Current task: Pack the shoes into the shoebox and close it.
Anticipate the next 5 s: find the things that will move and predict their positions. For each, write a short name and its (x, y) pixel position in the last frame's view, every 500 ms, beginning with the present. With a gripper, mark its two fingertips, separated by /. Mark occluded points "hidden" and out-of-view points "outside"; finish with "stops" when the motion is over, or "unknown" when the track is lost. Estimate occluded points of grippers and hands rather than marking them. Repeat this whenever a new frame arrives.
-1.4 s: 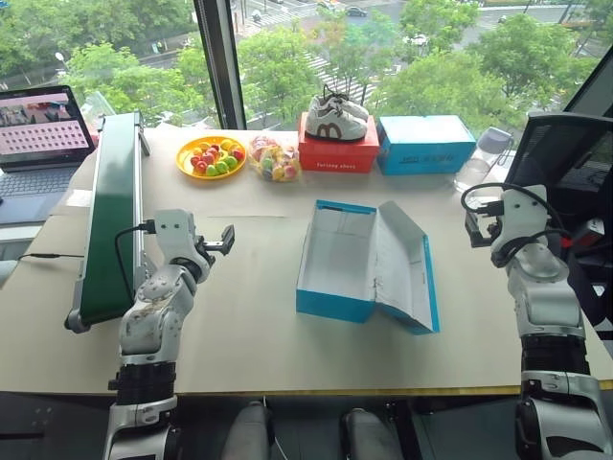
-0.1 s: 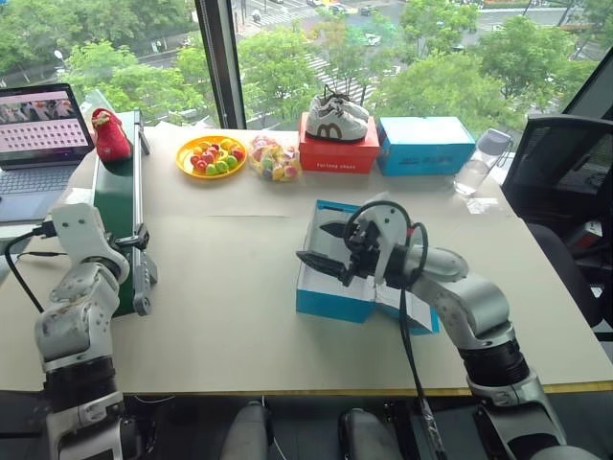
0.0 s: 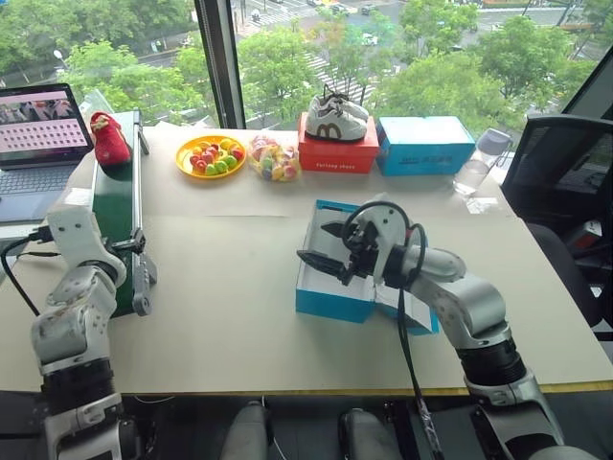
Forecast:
red shoe: (111, 141) (108, 169) (104, 197) (102, 216) (104, 228) (152, 209) (265, 149) (321, 163) (321, 171) (346, 213) (362, 243)
left gripper: (78, 230)/(140, 230) (72, 227)/(136, 228) (67, 224)/(132, 225) (70, 229)/(127, 230) (82, 242)/(118, 243) (136, 227)/(158, 227) (253, 176)/(266, 172) (302, 190)/(316, 188) (306, 195)/(321, 194) (283, 209)/(299, 216) (268, 215)/(286, 227)
right gripper: (297, 252)/(321, 226) (300, 252)/(324, 228) (303, 253)/(328, 229) (307, 253)/(332, 229) (313, 251)/(338, 228) (315, 225)/(335, 213) (315, 164)/(319, 176) (311, 156)/(317, 179) (319, 172)/(324, 181) (346, 213)/(350, 213) (361, 242)/(366, 237)

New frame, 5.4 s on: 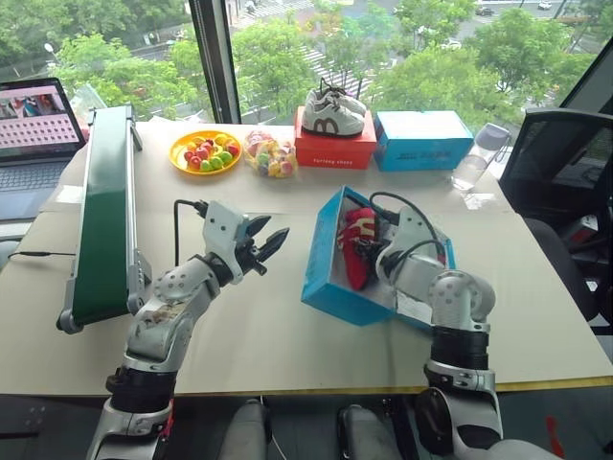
red shoe: (360, 248) (349, 244) stops
red shoe: hidden hidden hidden (112, 125) (111, 148) (108, 175) (108, 205) (110, 222) (207, 188) (290, 175) (306, 177)
left gripper: (271, 216)/(290, 228) (255, 206)/(274, 217) (157, 226)/(200, 231) (79, 243)/(141, 244) (79, 244)/(141, 245) (80, 244)/(142, 245) (86, 246)/(133, 247) (96, 242)/(131, 243) (196, 214)/(226, 212) (277, 207)/(304, 204) (292, 212)/(320, 209)
right gripper: (355, 246)/(362, 240) (340, 190)/(372, 190) (310, 248)/(333, 226) (286, 296)/(303, 255) (284, 294)/(300, 255) (283, 294)/(300, 255) (283, 293)/(301, 254) (284, 289)/(303, 251) (297, 211)/(313, 214) (300, 167)/(314, 193) (303, 173)/(312, 192)

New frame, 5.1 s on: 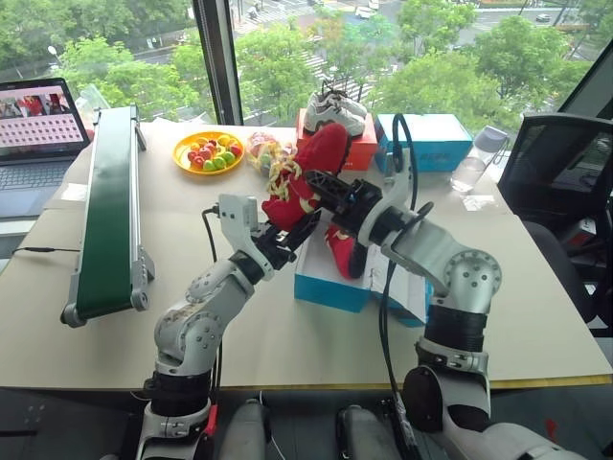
red shoe: (306, 177) (320, 158) (321, 196) (321, 234) (323, 255) (327, 257) (324, 256) (333, 256) (329, 254) hidden hidden
blue shoebox with hinged lid: (361, 257) (363, 257) (362, 258) (362, 258) (363, 259) (371, 261) (366, 256) (374, 253) (374, 234) (350, 235) (343, 248)
left gripper: (293, 213)/(321, 210) (288, 219)/(323, 234) (279, 229)/(310, 251) (269, 238)/(296, 268) (266, 245)/(291, 280) (272, 245)/(295, 281) (275, 243)/(297, 280) stops
right gripper: (305, 173)/(312, 191) (319, 164)/(325, 175) (319, 201)/(327, 203) (320, 238)/(329, 231) (325, 257)/(338, 243) (369, 260)/(374, 257) (395, 346)/(401, 343) (414, 310)/(421, 305) (433, 263)/(441, 260) (378, 231)/(383, 233) (326, 220)/(331, 220)

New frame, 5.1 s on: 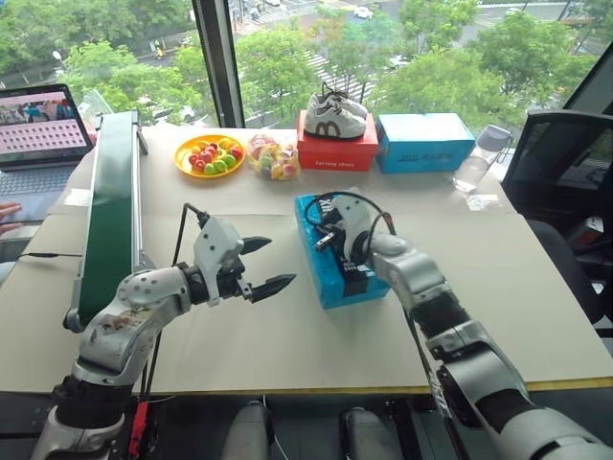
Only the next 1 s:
left gripper: (271, 241)/(296, 275) (225, 218)/(262, 234) (146, 240)/(204, 240)
right gripper: (323, 218)/(328, 217) (344, 211)/(350, 207) (462, 237)/(467, 235)

